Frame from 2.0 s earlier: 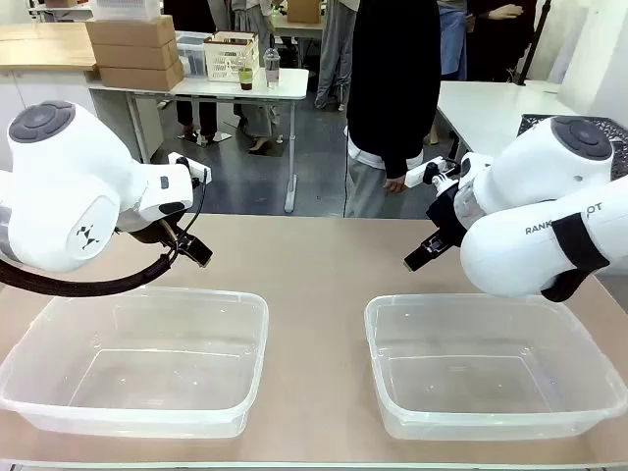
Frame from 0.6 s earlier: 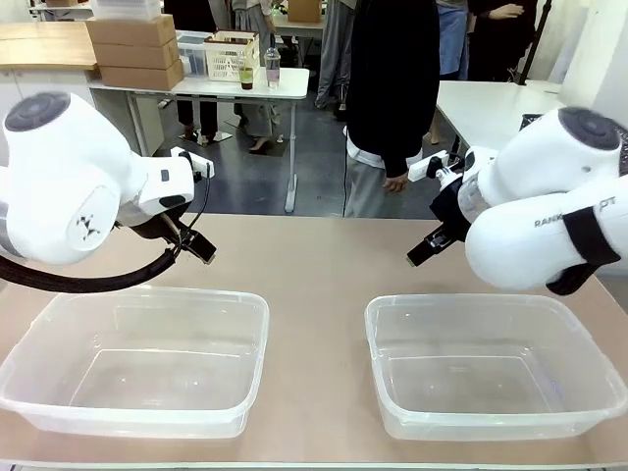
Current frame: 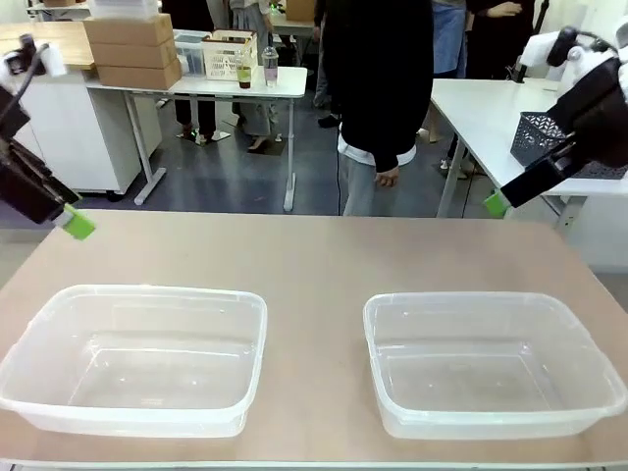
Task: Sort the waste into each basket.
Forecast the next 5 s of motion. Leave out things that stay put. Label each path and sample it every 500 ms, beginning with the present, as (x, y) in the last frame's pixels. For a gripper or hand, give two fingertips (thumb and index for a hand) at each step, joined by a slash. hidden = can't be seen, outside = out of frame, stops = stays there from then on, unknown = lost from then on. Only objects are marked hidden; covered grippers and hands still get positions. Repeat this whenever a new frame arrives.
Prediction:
dark gray lattice basket: (577, 147) (575, 143) (563, 159) (539, 207) (520, 244) stops
dented red can: hidden hidden (571, 160) (532, 209) (500, 248) (500, 249) (500, 249) (500, 250) (500, 250) hidden (519, 211)
crushed red can: hidden hidden (550, 157) (514, 199) (486, 233) hidden hidden hidden hidden hidden (522, 237)
hand on the left: (396, 180)/(391, 186) (371, 181)/(368, 189) (351, 186)/(349, 195) (341, 194)/(338, 205) (341, 203)/(339, 215) (385, 214)/(386, 226) (429, 225)/(432, 238) (473, 236)/(479, 249) (491, 240)/(497, 254) outside (508, 195)/(514, 216)
hand on the right: outside outside (531, 130)/(547, 125) (534, 171)/(553, 168) (537, 204)/(557, 202) outside outside outside outside outside (513, 202)/(551, 230)
robot's left gripper: (92, 233)/(82, 204) (87, 228)/(87, 211) outside/(24, 186) outside/(28, 190) outside/(25, 206) outside outside outside (10, 270)/outside (5, 297)/outside (32, 306)/outside
robot's right gripper: (526, 188)/(488, 210) (516, 191)/(493, 195) (606, 180)/outside (602, 186)/outside (568, 187)/(590, 139) (348, 294)/(315, 299) (343, 299)/(310, 306) (337, 325)/(291, 334) (337, 325)/(291, 334) (335, 333)/(283, 338) (300, 342)/(236, 342)

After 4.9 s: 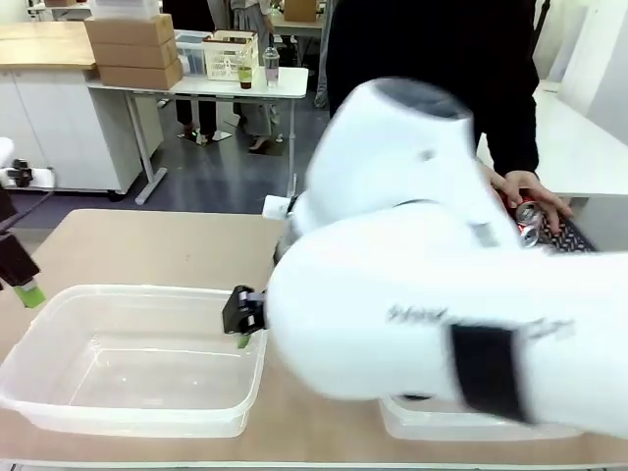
clear plastic bin: (135, 359) (135, 359) (135, 359) (135, 359) (135, 359) (133, 358) (142, 342) (168, 306) (193, 269) (202, 277) (263, 275)
dented red can: (521, 210) (512, 216) hidden hidden hidden hidden hidden hidden (500, 250) hidden (498, 249)
hand on the left: (508, 191)/(513, 211) (506, 211)/(518, 238) (498, 194)/(507, 212) outside outside outside outside outside (527, 208)/(543, 232) (502, 228)/(508, 255) (490, 216)/(494, 242)
hand on the right: (517, 203)/(556, 232) (496, 197)/(532, 224) (509, 196)/(528, 201) outside outside outside outside outside (489, 193)/(507, 203) (487, 192)/(515, 215) (495, 220)/(517, 230)
robot's left gripper: (31, 306)/outside (35, 310)/outside (49, 302)/(6, 294) (45, 334)/(2, 324) (31, 341)/(12, 337) (37, 343)/(34, 343) (47, 339)/(43, 339) (53, 321)/(50, 321) (95, 270)/(91, 270) (98, 271)/(94, 271) (131, 262)/(127, 263)
robot's right gripper: (313, 339)/(251, 339) (293, 343)/(228, 342) (291, 352)/(228, 350) (288, 346)/(227, 342) (267, 366)/(247, 366) (254, 364)/(254, 364) (259, 365)/(253, 365) (270, 346)/(264, 345) (327, 277)/(321, 276) (324, 277)/(317, 277) (365, 262)/(359, 262)

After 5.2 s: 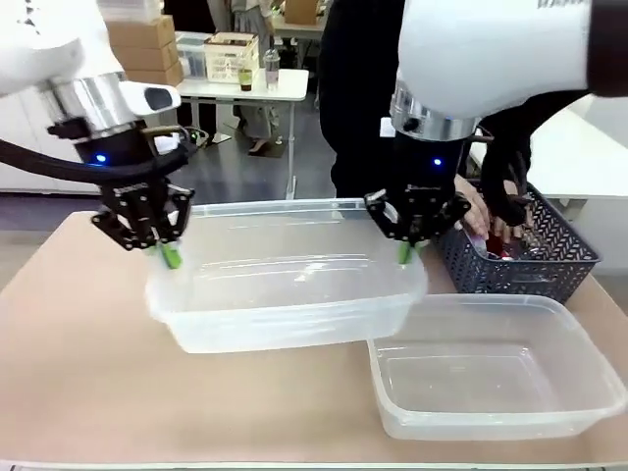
clear plastic bin: (287, 275) (328, 280) stops
dented red can: (498, 249) (499, 253) hidden hidden hidden hidden (374, 107) (330, 231) (368, 313) (372, 327) (372, 327)
crushed red can: hidden hidden hidden hidden hidden hidden hidden hidden hidden (379, 178) (337, 251)
small clear plastic bottle: (478, 236) (480, 240) (490, 244) stops
hand on the left: (485, 211)/(488, 236) outside (510, 211)/(511, 241) (487, 198)/(493, 224) (465, 181)/(476, 204) (456, 165)/(469, 186) (361, 96)/(379, 118) (341, 201)/(334, 233) (386, 128)/(402, 157) (380, 149)/(391, 178) (349, 187)/(344, 208)
hand on the right: (498, 232)/(517, 236) outside outside (498, 211)/(519, 217) outside outside outside outside outside (435, 130)/(442, 147) outside
robot's left gripper: (168, 265)/(163, 266) (223, 269)/(218, 270) (218, 269)/(214, 270) stops
robot's right gripper: (402, 259)/(396, 259) (449, 275)/(444, 275) stops

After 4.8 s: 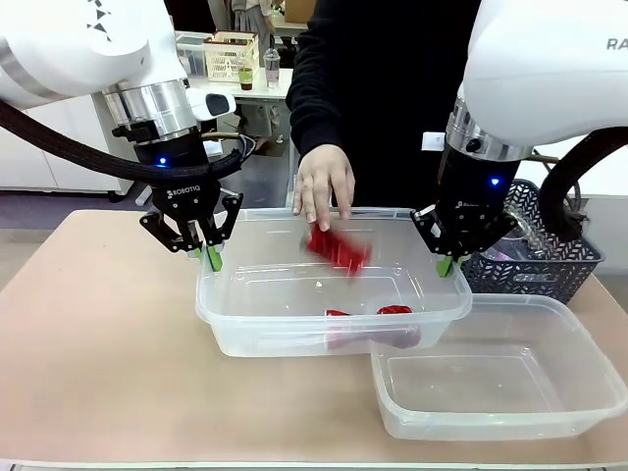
clear plastic bin: (332, 282) (332, 282) (332, 282) (332, 282) (332, 282) (332, 282) (331, 264) (331, 221) (327, 219) stops
dented red can: (372, 327) (373, 327) (373, 327) (374, 327) (373, 327) (372, 327) (369, 308) (363, 260) (356, 257) (354, 255) (354, 251)
crushed red can: (338, 248) (336, 256) (335, 264) (334, 270) (334, 270) (335, 270) (336, 255) (337, 219) (332, 217) stops
crushed black and silver can: hidden hidden hidden (350, 129) (350, 186) (350, 243) (349, 260) (346, 219) (341, 217) (340, 215) (342, 211)
hand on the left: (351, 201)/(345, 219) (345, 165)/(343, 191) (339, 130)/(341, 164) (330, 105)/(335, 146) (310, 125)/(315, 167) (289, 144)/(295, 187) (269, 158)/(277, 203) (251, 162)/(259, 211) (255, 161)/(267, 211) (258, 159)/(271, 210) (260, 158)/(271, 209)
hand on the right: outside outside outside outside outside outside (407, 177)/(406, 198) (400, 160)/(383, 204) (396, 161)/(374, 207) stops
robot's left gripper: (218, 269)/(213, 270) (218, 269)/(213, 270) (218, 269)/(213, 270) (218, 269)/(213, 270) (218, 269)/(213, 270) (218, 269)/(213, 270) (218, 270)/(213, 271) (238, 219)/(234, 220) (239, 207)/(235, 208) (240, 210)/(236, 211) (254, 203)/(218, 210)
robot's right gripper: (448, 274)/(442, 274) (448, 274)/(442, 274) (448, 274)/(442, 274) (448, 274)/(442, 274) (448, 274)/(442, 274) (448, 274)/(442, 274) (448, 274)/(442, 274) (434, 215)/(428, 215) (419, 216)/(414, 217) (422, 212)/(418, 213) (425, 210)/(417, 211)

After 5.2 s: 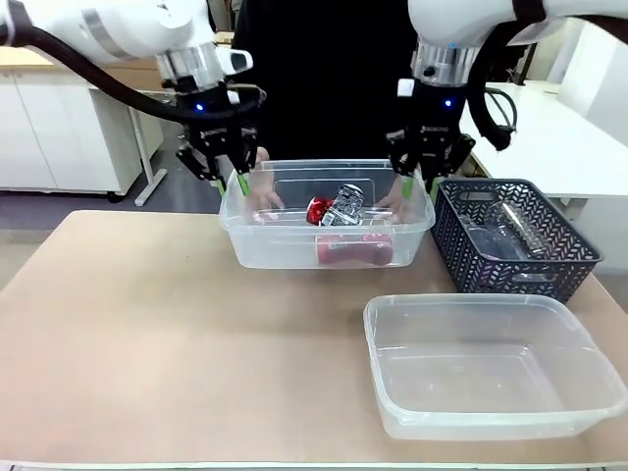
clear plastic bin: (327, 213) (326, 214) (325, 216) (321, 215) (306, 205) (291, 195) (250, 177) (110, 231) (90, 246) stops
dented red can: (354, 249) (352, 252) (350, 254) (350, 255) hidden hidden hidden (125, 252) stops
crushed red can: (332, 213) (330, 214) (329, 215) (323, 213) (296, 200) (268, 188) hidden (91, 232) (69, 248) stops
crushed black and silver can: (342, 209) (340, 212) (338, 213) (332, 211) (305, 198) (278, 184) (245, 172) (118, 228) (115, 239) stops
hand on the left: (261, 157)/(271, 208) (255, 161)/(269, 208) (254, 162)/(268, 209) (251, 162)/(264, 209) (234, 158)/(248, 201) (218, 154)/(232, 194) (168, 152)/(182, 179) (83, 177)/(78, 201) (103, 152)/(96, 177) outside outside
hand on the right: (401, 160)/(375, 205) (402, 163)/(372, 207) (400, 165)/(370, 208) (398, 164)/(369, 208) (389, 161)/(362, 201) (381, 158)/(356, 194) (343, 149)/(339, 192) outside (388, 205)/(389, 218) (396, 212)/(398, 222) (422, 170)/(420, 184)
robot's left gripper: (247, 198)/(230, 202) (240, 160)/(199, 171) (242, 168)/(193, 182) (242, 166)/(192, 180) (239, 171)/(188, 183) (335, 261)/(269, 272) (365, 287)/(298, 294) (386, 363)/(319, 363) (391, 393)/(327, 394) (408, 380)/(347, 384) (398, 382)/(354, 385)
robot's right gripper: (437, 197)/(399, 197) (455, 180)/(411, 172) (465, 194)/(413, 185) (465, 190)/(413, 182) (492, 186)/(439, 176) outside outside outside/(605, 290) (602, 337)/(553, 337) (595, 346)/(546, 344) (579, 357)/(558, 355)

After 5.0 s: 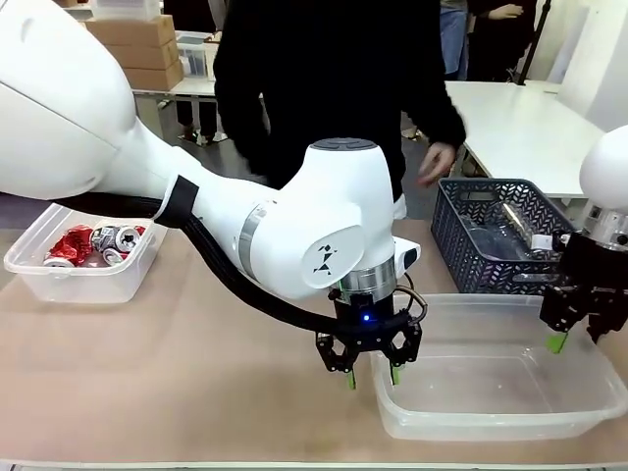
clear plastic bin: (490, 366) (490, 365) (492, 361) (418, 310) (345, 259) (315, 243) stops
large clear plastic bottle: (523, 234) (523, 234) (523, 234) (523, 234) (523, 234) (523, 234) (511, 235) (516, 232) (488, 181) (321, 120) (334, 188)
small clear plastic bottle: (485, 247) (489, 243) (508, 221) (499, 227) (491, 234) (480, 237) (482, 240) (484, 240) (491, 237) (506, 225) (491, 200)
hand on the left: outside (507, 202)/(502, 234) (494, 201)/(490, 228) (487, 206)/(488, 231) (481, 211)/(486, 234) (509, 193)/(507, 219) (496, 210)/(498, 239) (537, 203)/(553, 228) (480, 182)/(476, 208) (338, 103)/(305, 132) (341, 169)/(351, 198)
hand on the right: (422, 170)/(420, 184) (502, 203)/(528, 227) (500, 196)/(531, 226) (510, 215)/(535, 231) (520, 234)/(539, 236) (503, 203)/(533, 233) (495, 214)/(530, 235) (500, 206)/(528, 221) (513, 192)/(545, 204) (492, 214)/(535, 231) (476, 191)/(529, 210)
robot's left gripper: (398, 382)/(354, 385) (382, 383)/(368, 384) (375, 379)/(373, 379) (340, 317)/(338, 318) (236, 270)/(234, 270) (207, 260)/(205, 260) stops
robot's right gripper: (579, 357)/(558, 355) (582, 350)/(569, 349) (583, 348)/(579, 348) (597, 349)/(592, 349) (483, 263)/(478, 263) (424, 230)/(419, 230) stops

